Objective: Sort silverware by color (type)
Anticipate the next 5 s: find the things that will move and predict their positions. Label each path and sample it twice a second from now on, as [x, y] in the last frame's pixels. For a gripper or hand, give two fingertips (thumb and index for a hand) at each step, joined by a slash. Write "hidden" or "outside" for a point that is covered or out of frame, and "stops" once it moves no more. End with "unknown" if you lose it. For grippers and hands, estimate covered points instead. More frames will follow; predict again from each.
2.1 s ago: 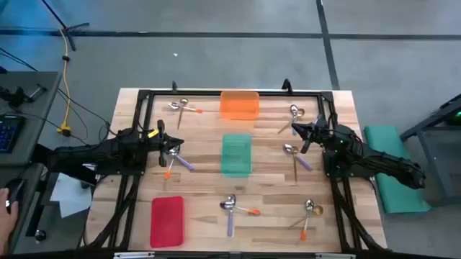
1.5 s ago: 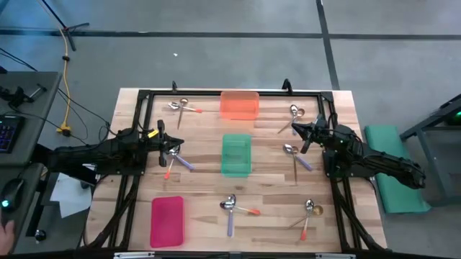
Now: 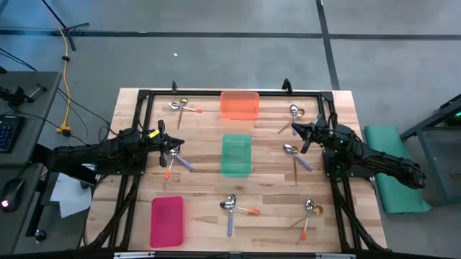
robot's right gripper: [292, 124]/[292, 124] [292, 124]/[292, 124] [292, 124]/[292, 124] [295, 119]/[295, 119] [293, 123]/[293, 123] [286, 131]/[286, 131] [284, 136]/[285, 133] [285, 138]/[287, 134] [283, 149]/[284, 146] [296, 158]/[299, 154] [300, 162]/[304, 157]

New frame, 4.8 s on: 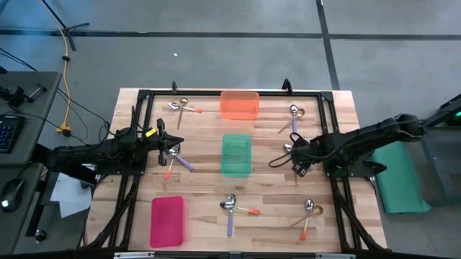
blue-handled spoon: [297, 158] [297, 158] [297, 158] [297, 158] [293, 158] [279, 158] [260, 157] [240, 152] [238, 153] [239, 155] [243, 156]
robot's right gripper: [300, 161]/[304, 156] [299, 163]/[304, 158] [300, 163]/[303, 160] [301, 163]/[302, 162] [300, 159]/[301, 158] [284, 158]/[284, 158] [265, 158]/[265, 158] [241, 156]/[242, 156] [239, 157]/[239, 157] [239, 156]/[240, 155] [240, 160]/[241, 158]

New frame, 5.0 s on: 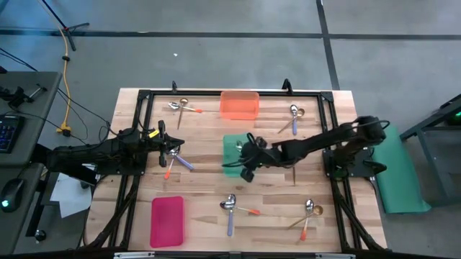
robot's left gripper: [185, 142]/[185, 142] [185, 142]/[185, 142] [185, 142]/[185, 142] [190, 144]/[190, 144] [193, 143]/[193, 143] [198, 152]/[198, 152] [197, 158]/[197, 160] [198, 145]/[199, 149] [196, 117]/[197, 119] [190, 112]/[190, 114] [194, 109]/[194, 115]
robot's right gripper: [240, 160]/[241, 158] [255, 154]/[255, 154] [266, 139]/[266, 139] [269, 132]/[269, 132] [277, 127]/[277, 127] [277, 127]/[277, 127] [277, 128]/[277, 128] [274, 123]/[274, 123] [276, 113]/[276, 113] [277, 113]/[277, 113] [274, 117]/[274, 117]

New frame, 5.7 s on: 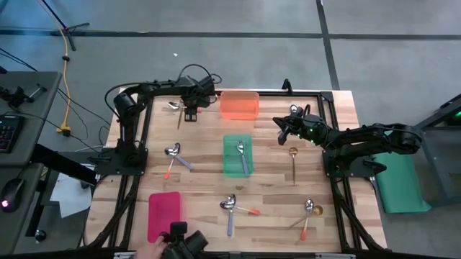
gold spoon: [308, 217] [308, 217] [308, 217] [308, 217] [308, 217] [308, 217] [308, 217] hidden hidden hidden [261, 173]
robot's left gripper: [190, 104]/[190, 109] [192, 103]/[192, 108] [206, 118]/[206, 118] [210, 136]/[210, 136] [208, 145]/[208, 145] [208, 149]/[208, 149] stops
robot's right gripper: [273, 119]/[273, 119] [273, 118]/[273, 118] [272, 120]/[272, 120] [267, 133]/[267, 133] [285, 175]/[285, 173] [299, 215]/[299, 208] [300, 222]/[300, 215] [298, 218]/[298, 213] [298, 216]/[298, 216] [295, 216]/[295, 216] [271, 173]/[271, 173]

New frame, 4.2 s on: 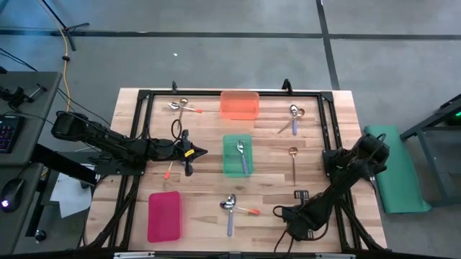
gold spoon: hidden hidden [258, 161] [244, 113] [243, 106] stops
hand on the right: outside outside outside outside [263, 248]/[262, 240] [263, 244]/[264, 237] [261, 245]/[263, 239] [270, 254]/[270, 248] outside outside outside
robot's left gripper: [208, 152]/[208, 152] [208, 152]/[208, 152] [208, 151]/[208, 151] [208, 151]/[208, 151] [208, 151]/[208, 151] [208, 151]/[208, 151] [208, 151]/[208, 151] [208, 151]/[208, 151] [209, 151]/[209, 151] [205, 168]/[205, 168] [185, 192]/[185, 193]
robot's right gripper: [298, 217]/[298, 217] [287, 207]/[287, 207] [258, 148]/[258, 148] [244, 111]/[244, 111] [240, 102]/[240, 102] [240, 103]/[240, 103] [241, 102]/[241, 99] [244, 96]/[244, 96] [249, 105]/[249, 105] [263, 118]/[263, 118] [263, 120]/[263, 120]

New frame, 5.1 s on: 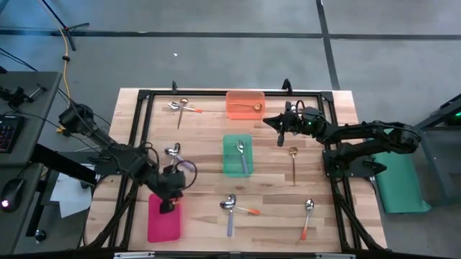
robot's left gripper: [182, 197]/[182, 197] [172, 204]/[172, 204] [179, 208]/[179, 208] [183, 207]/[183, 207] [182, 209]/[182, 209] [196, 202]/[196, 202] [211, 180]/[211, 180] [213, 158]/[213, 158] [213, 139]/[213, 139] [204, 136]/[204, 136] [205, 132]/[205, 132]

